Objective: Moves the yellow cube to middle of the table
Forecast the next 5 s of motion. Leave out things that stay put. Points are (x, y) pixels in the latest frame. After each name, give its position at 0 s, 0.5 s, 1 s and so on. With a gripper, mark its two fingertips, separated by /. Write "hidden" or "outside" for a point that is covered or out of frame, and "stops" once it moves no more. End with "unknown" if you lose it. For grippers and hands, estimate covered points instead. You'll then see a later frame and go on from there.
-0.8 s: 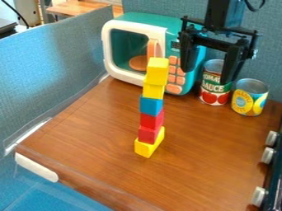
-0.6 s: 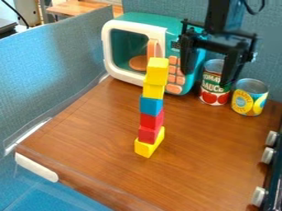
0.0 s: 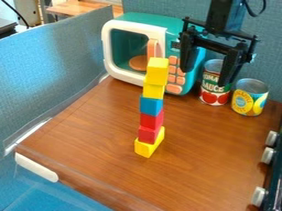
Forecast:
yellow cube: (157, 71) (157, 71) (157, 71) (157, 71) (157, 71) (157, 71) (157, 71) (159, 72) (163, 66) (193, 86) (200, 126)
black robot gripper: (185, 71)/(222, 85) (183, 51)/(221, 63) (156, 36)/(194, 43) (128, 37)/(167, 42) (138, 57)/(177, 63) (137, 61)/(176, 68) (136, 66)/(174, 74) (143, 69)/(173, 74) (149, 63)/(175, 68) (179, 83)/(204, 89) (187, 122)/(210, 131)

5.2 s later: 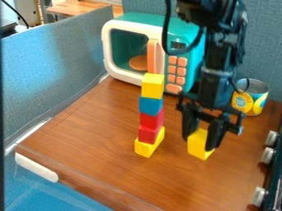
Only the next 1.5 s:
yellow cube: (201, 144) (202, 165) (208, 171) (214, 176)
black robot gripper: (187, 139)/(209, 150) (189, 153)/(211, 166) (193, 122)/(224, 135) (198, 92)/(237, 104)

